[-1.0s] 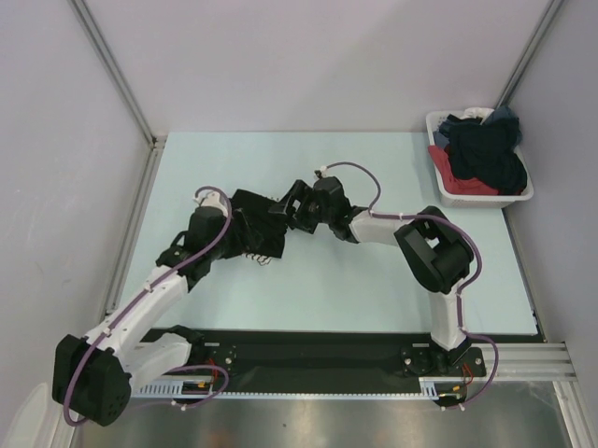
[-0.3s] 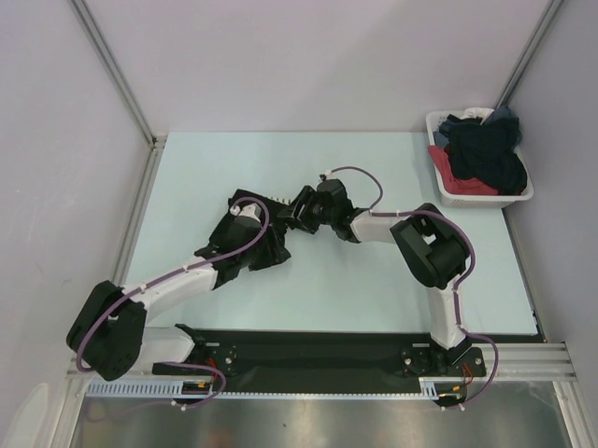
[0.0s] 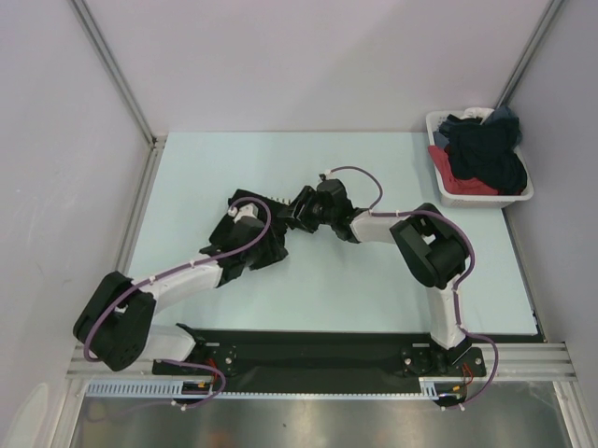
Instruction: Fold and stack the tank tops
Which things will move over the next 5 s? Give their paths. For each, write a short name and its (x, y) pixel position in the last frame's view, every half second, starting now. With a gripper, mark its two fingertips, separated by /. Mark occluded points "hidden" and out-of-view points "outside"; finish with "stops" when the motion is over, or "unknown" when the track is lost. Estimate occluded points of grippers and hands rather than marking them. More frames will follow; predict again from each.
robot's left gripper: (270, 258)/(286, 252) (275, 248)/(276, 248) (269, 242)/(269, 242) (262, 246)/(262, 246) (261, 258)/(261, 258) (264, 260)/(264, 260) (248, 263)/(269, 258) (216, 239)/(230, 232) (227, 221)/(233, 216) (211, 230)/(215, 226) (203, 217)/(219, 206)
robot's right gripper: (280, 215)/(289, 222) (280, 215)/(289, 222) (282, 216)/(288, 221) (280, 211)/(289, 215) (277, 201)/(284, 203) (280, 199)/(294, 202) (294, 206)/(314, 212) (284, 213)/(287, 213) (254, 243)/(254, 243) (265, 263)/(265, 263) (267, 245)/(281, 245)

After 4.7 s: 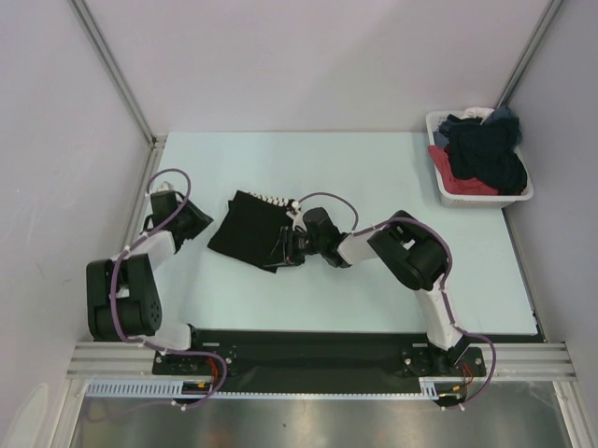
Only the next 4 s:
black tank top: (251, 230) (253, 230) (253, 230) (253, 230) (233, 223) (219, 225) (211, 228) (194, 224) (192, 224)
robot's left gripper: (206, 224)/(211, 219) (221, 214)/(241, 205) (282, 219)/(302, 220) (304, 234)/(314, 235) (263, 213)/(270, 211) (259, 218)/(268, 216) (252, 237)/(260, 234) (226, 239)/(238, 232) (264, 249)/(292, 252)
robot's right gripper: (266, 263)/(269, 264) (284, 233)/(299, 233) (349, 226)/(374, 229) (370, 231)/(395, 236) stops

